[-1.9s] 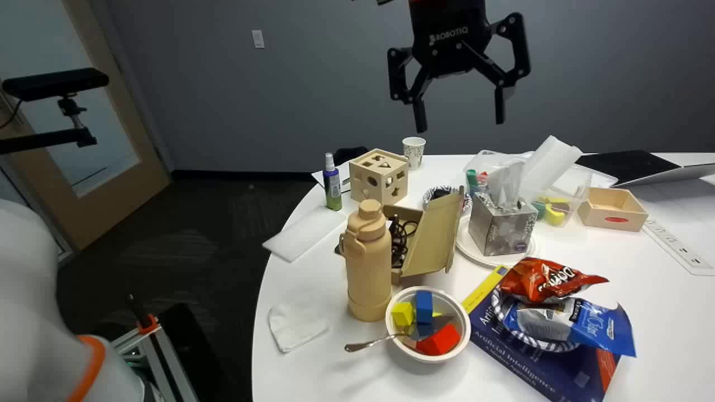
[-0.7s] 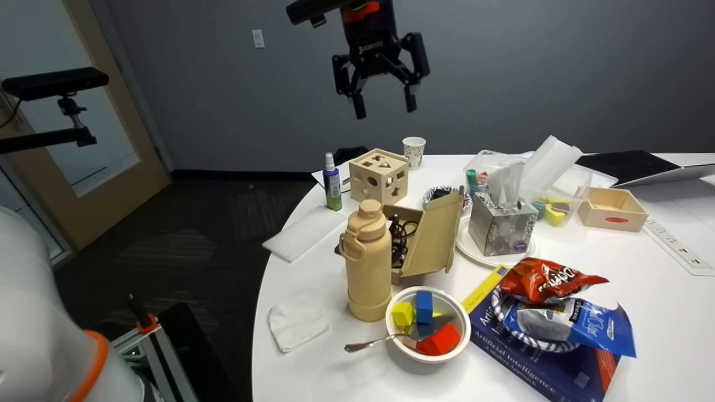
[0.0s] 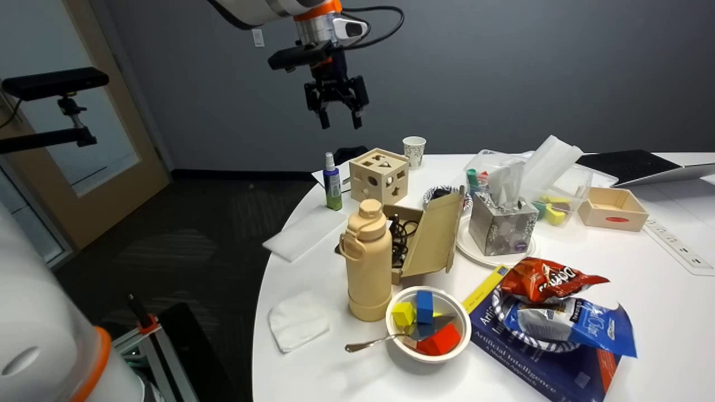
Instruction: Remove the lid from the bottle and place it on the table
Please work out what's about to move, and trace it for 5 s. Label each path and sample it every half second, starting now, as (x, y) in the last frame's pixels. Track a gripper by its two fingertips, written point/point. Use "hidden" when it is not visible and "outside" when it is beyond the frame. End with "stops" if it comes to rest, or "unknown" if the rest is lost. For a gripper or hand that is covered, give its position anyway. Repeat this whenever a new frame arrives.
gripper: (359, 129)/(329, 129) (349, 138)/(321, 137) (337, 147)/(312, 144) (329, 157)/(308, 153) (338, 154)/(318, 150) (339, 153)/(320, 149) (342, 157)/(323, 152) (336, 158)/(326, 156) (331, 158)/(326, 156) (334, 156)/(329, 155) (334, 147)/(329, 146)

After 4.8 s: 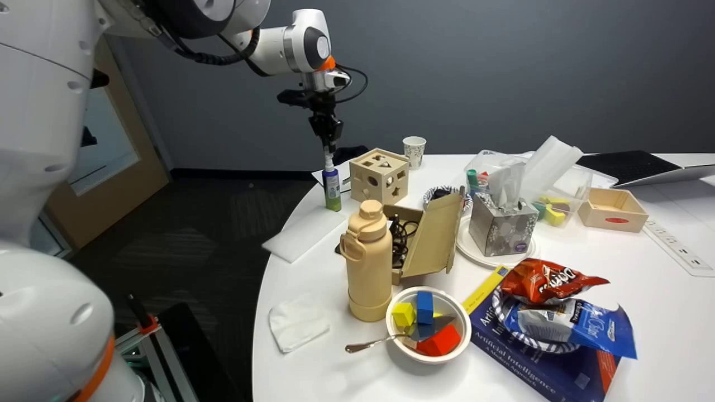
clear spray bottle cap: (328, 148) (336, 155) (344, 161) (352, 167) (355, 178) (358, 188) (357, 201) stops
gripper: (334, 152)/(329, 150) (337, 139)/(332, 138) (352, 149)/(348, 147) (356, 170)/(351, 168) (356, 184)/(352, 181) (361, 192)/(354, 187) (365, 193)/(351, 182) (360, 200)/(346, 187) (359, 210)/(345, 197) stops

